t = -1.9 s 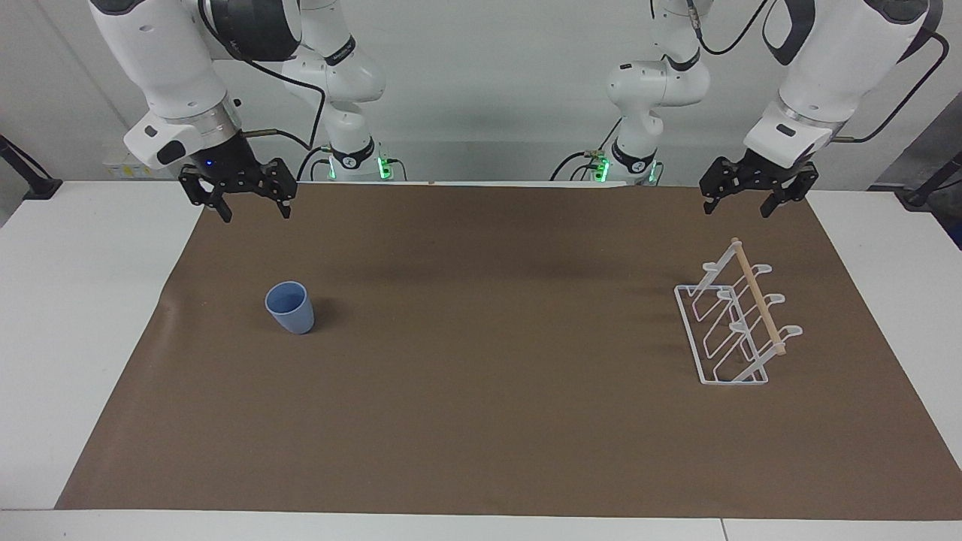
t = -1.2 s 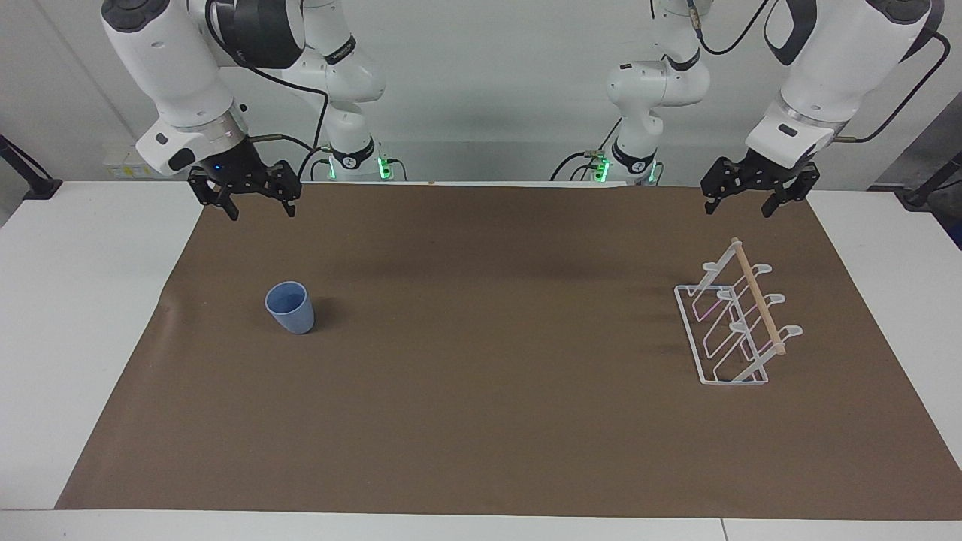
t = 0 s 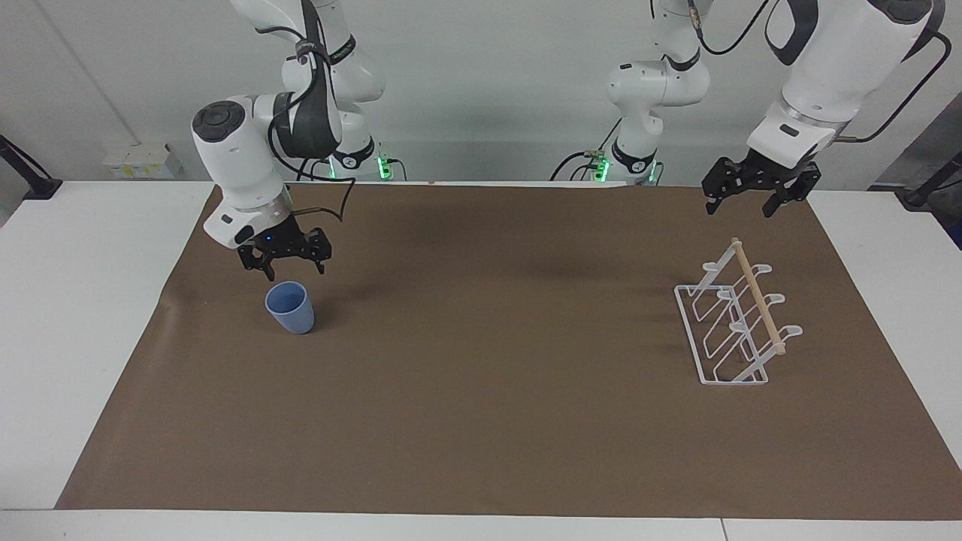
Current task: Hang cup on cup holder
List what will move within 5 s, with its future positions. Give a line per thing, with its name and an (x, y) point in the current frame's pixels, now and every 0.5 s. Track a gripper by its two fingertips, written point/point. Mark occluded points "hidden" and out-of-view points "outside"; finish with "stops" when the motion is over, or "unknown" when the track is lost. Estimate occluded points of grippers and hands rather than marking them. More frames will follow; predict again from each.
blue plastic cup: (290, 307) (290, 307) (290, 307) (291, 307) (287, 305) (278, 301) (262, 291) (269, 265) (330, 231) (408, 208) (475, 184)
robot's left gripper: (714, 210)/(766, 211) (713, 209)/(765, 211) (711, 209)/(764, 211) (711, 209)/(764, 212) (711, 209)/(763, 212) (711, 209)/(763, 212) (715, 210)/(768, 211) (722, 210)/(774, 211) (717, 210)/(770, 211) (704, 205)/(756, 214) (656, 204)/(706, 229)
robot's right gripper: (275, 279)/(321, 273) (288, 297)/(331, 290) (291, 301)/(334, 294) (303, 302)/(321, 300) (304, 301)/(307, 301) (301, 296)/(303, 295) (282, 286)/(285, 285) (285, 255)/(288, 254) (350, 217)/(353, 216) (424, 192)/(426, 191) (488, 169)/(490, 168)

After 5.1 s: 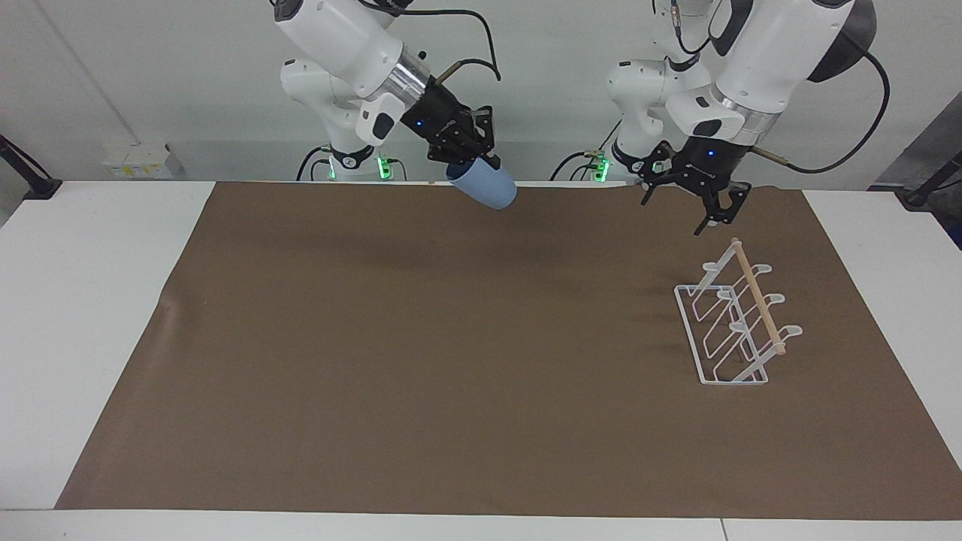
blue plastic cup: (483, 182) (528, 168) (552, 159) (553, 159) (553, 159) (553, 159) (552, 159) (550, 158) (550, 158) (575, 171) (633, 196)
robot's left gripper: (649, 203)/(697, 230) (617, 189)/(646, 228) (592, 175)/(610, 216) (566, 163)/(579, 203) (564, 151)/(576, 190) (557, 146)/(568, 184) (552, 152)/(561, 184) (551, 152)/(560, 183) (551, 153)/(559, 184) (569, 164)/(579, 194) (637, 192)/(654, 219)
robot's right gripper: (497, 167)/(499, 166) (543, 155)/(545, 154) (565, 144)/(568, 143) (567, 145)/(569, 144) (567, 147)/(569, 145) (567, 147)/(569, 146) (566, 148)/(568, 147) (562, 151)/(570, 147) (544, 158)/(576, 143) (543, 159)/(576, 144) (526, 174)/(560, 154)

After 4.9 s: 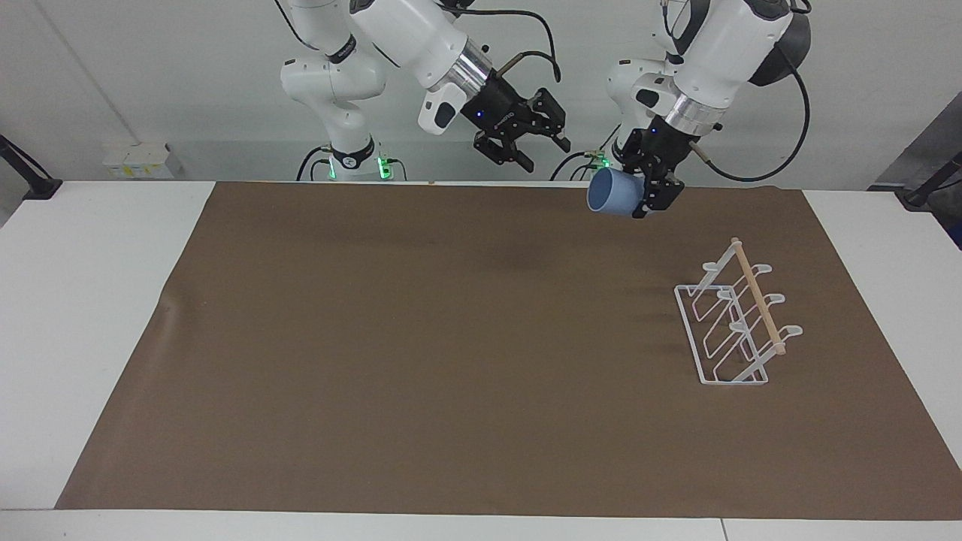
blue plastic cup: (619, 192) (699, 215) (756, 224) (796, 229) (791, 259) (767, 288) (755, 296) (759, 307) (764, 311) stops
robot's left gripper: (623, 188)/(640, 216) (704, 206)/(727, 229) (759, 211)/(790, 233) (804, 206)/(842, 228) (792, 240)/(823, 266) (776, 272)/(790, 301) (766, 278)/(776, 308) (773, 291)/(784, 319) stops
robot's right gripper: (533, 168)/(567, 149) (486, 199)/(523, 177) (393, 187)/(433, 170) (284, 190)/(337, 173) (270, 199)/(322, 187) (271, 206)/(323, 194) (264, 203)/(318, 193) (256, 194)/(311, 184) (279, 177)/(333, 173) (264, 180)/(318, 175) (258, 188)/(313, 183)

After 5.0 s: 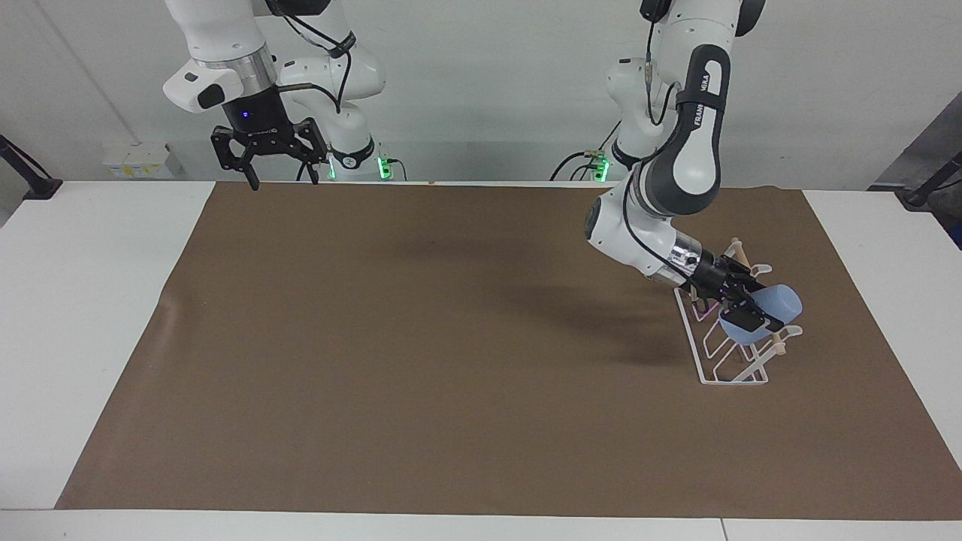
blue plastic cup: (761, 314) (720, 344) stops
robot's left gripper: (773, 296)/(783, 325) (772, 294)/(781, 330) (784, 283)/(802, 317) (761, 253)/(795, 285) (744, 238)/(789, 266) (728, 201)/(781, 219) (756, 184)/(813, 199) (752, 186)/(809, 195) (757, 185)/(811, 194) (751, 183)/(805, 193) (747, 183)/(801, 193)
robot's right gripper: (259, 187)/(314, 182) (256, 212)/(312, 207) (254, 239)/(310, 235) (244, 263)/(301, 260) (245, 262)/(300, 259) (204, 246)/(258, 248) (205, 230)/(261, 231) (217, 228)/(273, 227) (241, 211)/(294, 209) (247, 207)/(298, 205) (253, 204)/(304, 202)

